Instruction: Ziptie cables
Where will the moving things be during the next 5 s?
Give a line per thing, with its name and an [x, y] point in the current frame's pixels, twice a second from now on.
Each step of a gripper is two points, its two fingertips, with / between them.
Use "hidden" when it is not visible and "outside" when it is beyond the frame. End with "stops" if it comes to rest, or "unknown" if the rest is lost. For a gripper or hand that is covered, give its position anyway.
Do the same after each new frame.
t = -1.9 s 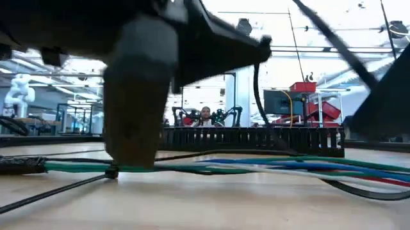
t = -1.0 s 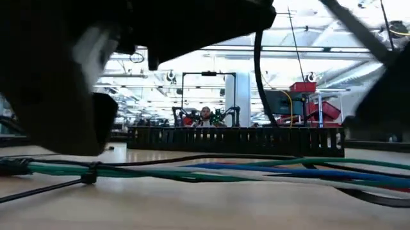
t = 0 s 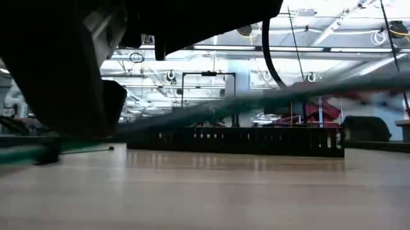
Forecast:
black zip tie: [314, 80] [335, 114] [325, 117] [329, 114] [328, 113] [325, 112] [325, 112] [324, 111] [319, 108] [312, 108] [301, 113]
multicolored cable bundle: [202, 115] [202, 165] [209, 179] stops
left gripper: [279, 8]/[277, 0] [288, 9]/[286, 2] [285, 34]/[282, 25] [284, 18]/[282, 10] [284, 14]/[282, 6] [284, 16]/[282, 8] [285, 17]/[282, 9] [285, 18]/[283, 10] [284, 18]/[281, 9] [283, 22]/[280, 14] [281, 37]/[277, 28]
right gripper: outside [357, 183]/[356, 174] [328, 148]/[326, 137] [324, 138]/[321, 129] [318, 126]/[316, 117] [312, 115]/[310, 105] [313, 119]/[311, 109] [314, 122]/[311, 112] [310, 125]/[308, 116] [304, 130]/[302, 120] [292, 130]/[289, 120]

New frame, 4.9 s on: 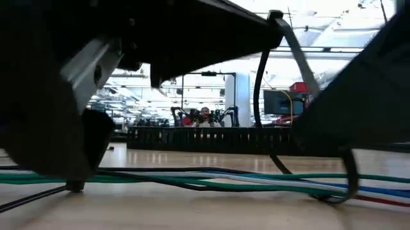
black zip tie: [303, 114] [292, 108] [282, 102] [273, 104] [276, 108] [277, 110] [277, 112] [275, 113] [263, 111] [259, 111] [255, 110]
left gripper: [281, 37]/[277, 28] [280, 36]/[277, 28] [280, 36]/[277, 27] [279, 44]/[276, 35] [280, 52]/[276, 42] [279, 55]/[276, 45] [280, 57]/[276, 47] [279, 66]/[276, 55] [273, 94]/[270, 83] [270, 106]/[268, 98] [277, 112]/[276, 106]
right gripper: [295, 137]/[293, 127] [278, 102]/[275, 92] [261, 66]/[258, 57] [262, 72]/[261, 75] [277, 57]/[280, 80] [376, 6]/[372, 0] [315, 16]/[316, 17] [251, 28]/[257, 34] [243, 40]/[239, 33] [237, 29]/[234, 22] [242, 26]/[238, 19]

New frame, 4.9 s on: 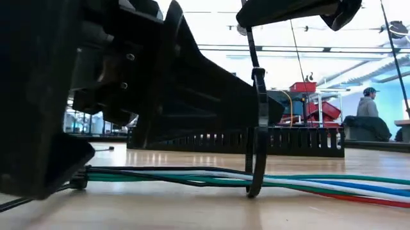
black zip tie: [256, 110] [248, 113] [239, 116] [233, 118] [229, 116] [230, 116] [235, 108] [243, 108] [252, 118] stops
multicolored cable bundle: [211, 178] [211, 177] [211, 177] [211, 176] [214, 174] [220, 172] [226, 161] [229, 158] [233, 165] stops
left gripper: [281, 116]/[281, 107] [264, 100]/[255, 102] [247, 84]/[228, 96] [252, 78]/[227, 95] [254, 84]/[238, 92] [249, 91]/[240, 93] [247, 88]/[241, 91] [248, 93]/[242, 97] [247, 109]/[242, 113] stops
right gripper: [242, 24]/[238, 17] [244, 33]/[241, 27] [247, 43]/[244, 37] [242, 48]/[238, 42] [233, 43]/[230, 37] [232, 39]/[230, 33] [236, 18]/[233, 13] outside outside outside [232, 68]/[246, 74]

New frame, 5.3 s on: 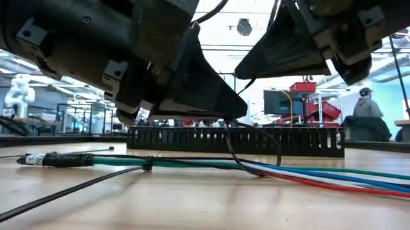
black zip tie: [254, 119] [251, 110] [252, 113] [252, 117] [252, 118] [251, 118] [250, 119] [259, 108] [264, 103] [265, 103] [263, 106]
multicolored cable bundle: [234, 166] [234, 162] [240, 161] [247, 161] [248, 161] [249, 160] [250, 160] [250, 156] [250, 153] stops
left gripper: [246, 110]/[242, 114] [249, 102]/[244, 105] [249, 106]/[244, 110] [249, 111]/[244, 114] [247, 111]/[243, 114] [246, 111]/[242, 114] [245, 111]/[241, 114] [255, 100]/[250, 103] [260, 94]/[255, 97] stops
right gripper: [239, 76]/[236, 70] [240, 65]/[238, 60] outside outside outside outside [244, 63]/[259, 69] [251, 55]/[263, 63] [255, 59]/[264, 65] [253, 70]/[261, 76] [253, 70]/[264, 77]

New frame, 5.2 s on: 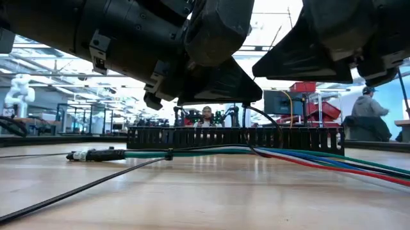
black zip tie: [261, 107] [259, 102] [259, 102] [259, 104] [262, 105] [263, 105] [263, 111] [263, 118] [263, 123] stops
multicolored cable bundle: [250, 152] [250, 152] [250, 153] [250, 155] [250, 155] [250, 155] [249, 158] [248, 162] stops
left gripper: [261, 95]/[256, 98] [259, 96]/[254, 100] [263, 96]/[258, 100] [261, 98]/[256, 102] [260, 99]/[255, 103] [260, 100]/[255, 104] [258, 103]/[253, 107] [255, 107]/[251, 110] [253, 110]/[249, 113] stops
right gripper: [254, 70]/[268, 77] [253, 75]/[258, 79] [249, 67]/[253, 71] [246, 77]/[254, 78] [259, 67]/[271, 74] [249, 70]/[267, 77] outside outside outside [260, 61]/[282, 77] [245, 73]/[269, 87]

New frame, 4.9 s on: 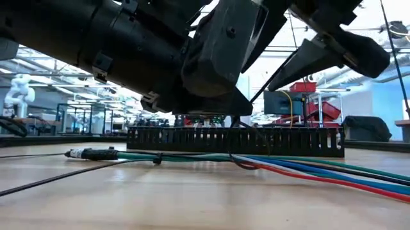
black zip tie: [262, 123] [255, 116] [253, 113] [255, 112] [248, 110] [253, 106] [263, 104] [260, 100] [257, 97] [257, 94] [259, 91]
multicolored cable bundle: [247, 162] [247, 163] [246, 157] [253, 161] [252, 161] [252, 160] [250, 162] [250, 162] [250, 158] [253, 155] [258, 154]
left gripper: [251, 109]/[247, 112] [251, 110]/[247, 114] [253, 108]/[248, 111] [251, 115]/[246, 118] [252, 114]/[247, 119] [269, 121]/[259, 127] [274, 104]/[268, 110] [270, 104]/[264, 109] [261, 102]/[257, 107] [263, 100]/[260, 105] [272, 100]/[267, 106]
right gripper: [241, 72]/[270, 88] [262, 80]/[268, 84] [268, 84]/[272, 87] [267, 78]/[271, 81] [260, 71]/[264, 75] [264, 63]/[269, 68] [276, 59]/[281, 64] [268, 55]/[273, 60] [267, 52]/[271, 58] [262, 48]/[267, 54] [256, 42]/[261, 46]

